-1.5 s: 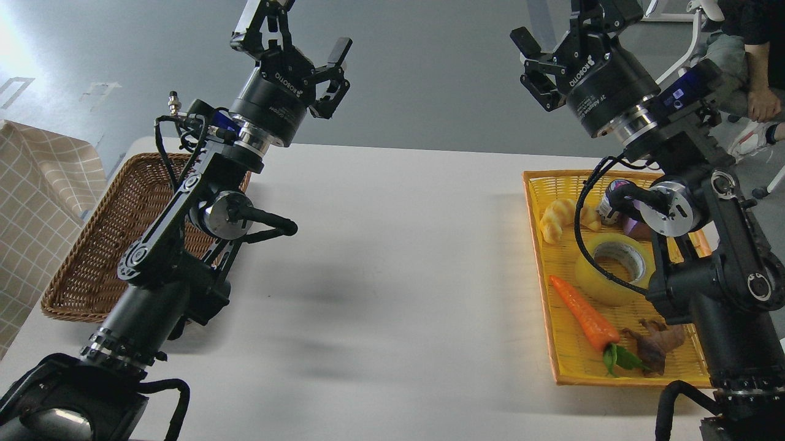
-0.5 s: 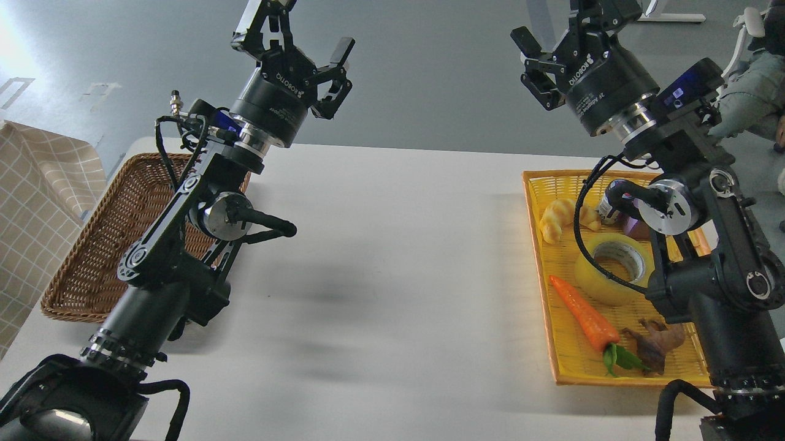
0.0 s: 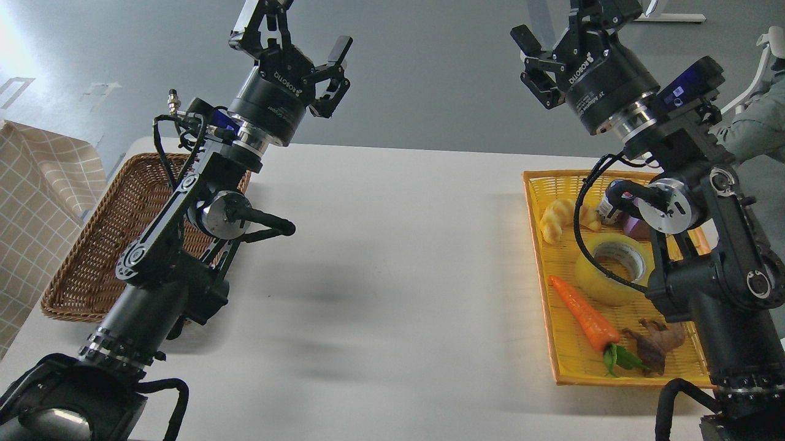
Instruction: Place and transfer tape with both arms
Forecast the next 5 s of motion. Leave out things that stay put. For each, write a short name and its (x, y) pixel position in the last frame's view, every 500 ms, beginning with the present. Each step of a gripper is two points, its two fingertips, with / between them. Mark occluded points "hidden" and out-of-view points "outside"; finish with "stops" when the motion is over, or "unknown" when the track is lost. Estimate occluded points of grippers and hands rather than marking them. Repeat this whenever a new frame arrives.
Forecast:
robot's left gripper: outside/(343, 34) outside/(340, 31) outside/(338, 31) outside/(340, 35) outside/(335, 45) outside/(335, 45) (286, 1)/(333, 50) (286, 4)/(332, 53) (286, 5)/(333, 54) (285, 11)/(331, 59) (284, 12)/(330, 60)
robot's right gripper: outside/(518, 23) outside/(518, 24) outside/(518, 26) outside/(518, 19) outside/(588, 43) (667, 68)/(689, 100) (754, 33)/(757, 71) (739, 133)/(775, 151) (713, 202)/(769, 204) (668, 230)/(718, 233) (651, 228)/(699, 230)

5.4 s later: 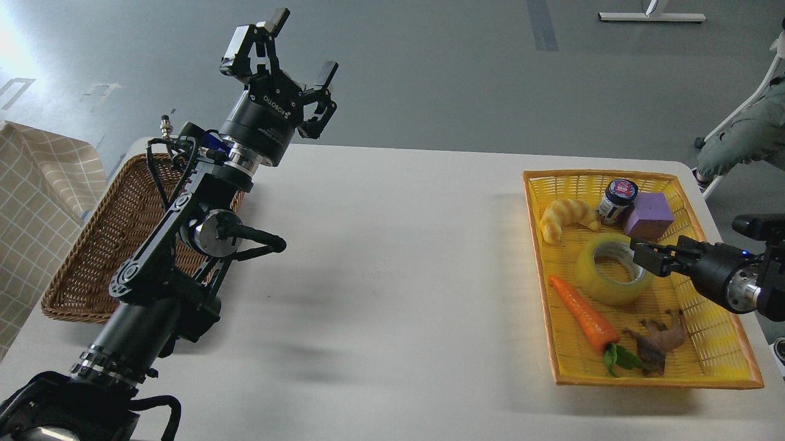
yellow tape roll: (614, 268) (614, 268) (614, 268) (614, 268) (614, 268) (612, 260) (640, 216) (544, 141) (417, 186) (403, 234) (399, 249)
robot's left gripper: (282, 12)/(329, 60) (282, 12)/(328, 60) (280, 15)/(326, 62) (277, 16)/(323, 63) (276, 16)/(322, 63) (275, 18)/(321, 65) (276, 20)/(321, 67) (277, 19)/(322, 66) (271, 18)/(317, 65) (258, 20)/(305, 67) (254, 20)/(302, 66)
robot's right gripper: (631, 242)/(674, 242) (626, 254)/(667, 253) (618, 257)/(657, 257) (619, 267)/(654, 269) (623, 264)/(640, 264) (623, 262)/(634, 262) (656, 213)/(669, 213) (561, 131)/(572, 130) (430, 178)/(441, 175) (412, 229)/(423, 226) (408, 238)/(419, 234)

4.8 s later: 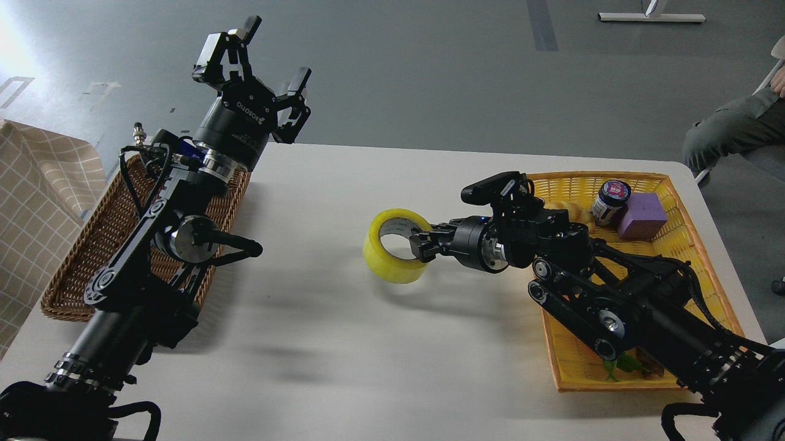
yellow tape roll: (399, 245) (400, 254) stops
robot's left gripper: (254, 20)/(302, 66) (250, 19)/(298, 66) (242, 15)/(290, 62) (228, 18)/(277, 64) (208, 4)/(255, 52) (230, 6)/(275, 56) outside/(283, 47) (313, 37)/(298, 59) (377, 156)/(333, 149) (397, 205)/(354, 192) (422, 230)/(381, 218)
robot's right gripper: (411, 235)/(421, 231) (405, 243)/(416, 239) (405, 253)/(427, 244) (405, 183)/(446, 177) (440, 30)/(474, 55) outside/(540, 8) outside/(571, 34) outside/(563, 13) outside outside outside

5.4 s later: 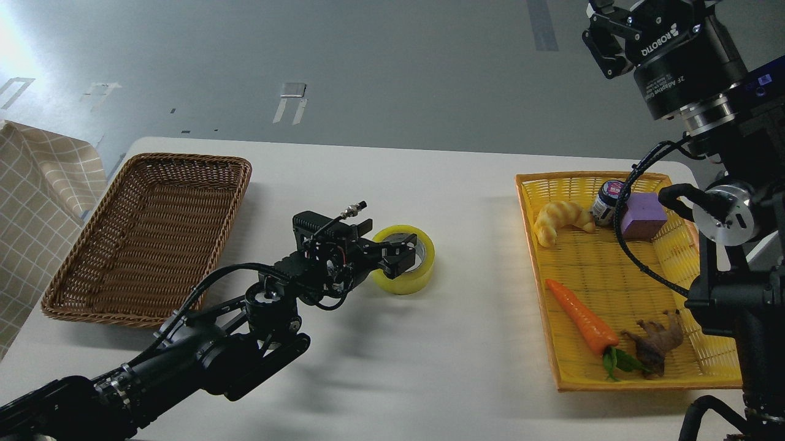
yellow tape roll: (401, 258) (401, 258) (401, 258) (401, 258) (402, 257) (408, 251) (380, 198) (310, 170) (235, 153) (179, 169) (149, 209)
robot's left gripper: (416, 239)/(375, 225) (404, 241)/(364, 228) (407, 244)/(368, 230) (406, 246)/(378, 235) (396, 241)/(385, 237) (397, 232)/(389, 229) (369, 184)/(362, 180) (312, 139)/(305, 135) (220, 129)/(213, 124) (162, 162)/(153, 157) (135, 190)/(124, 185)
robot's right gripper: outside outside outside outside outside/(602, 2) outside/(608, 6) outside/(609, 8) outside/(609, 11) outside/(607, 20) outside/(602, 28) outside/(599, 40)

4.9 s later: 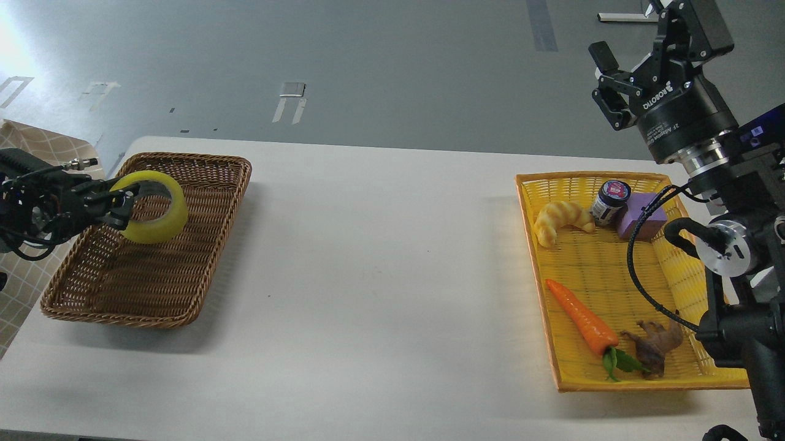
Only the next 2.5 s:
yellow tape roll: (148, 207) (155, 217) stops
robot's left gripper: (135, 188)/(125, 183) (143, 201)/(127, 194) (157, 210)/(121, 194) (157, 133)/(114, 134) (220, 26)/(221, 69) outside/(309, 20)
robot's right gripper: outside/(599, 39) outside/(598, 49) outside/(598, 50) outside/(595, 52) outside/(594, 47) outside/(578, 45)

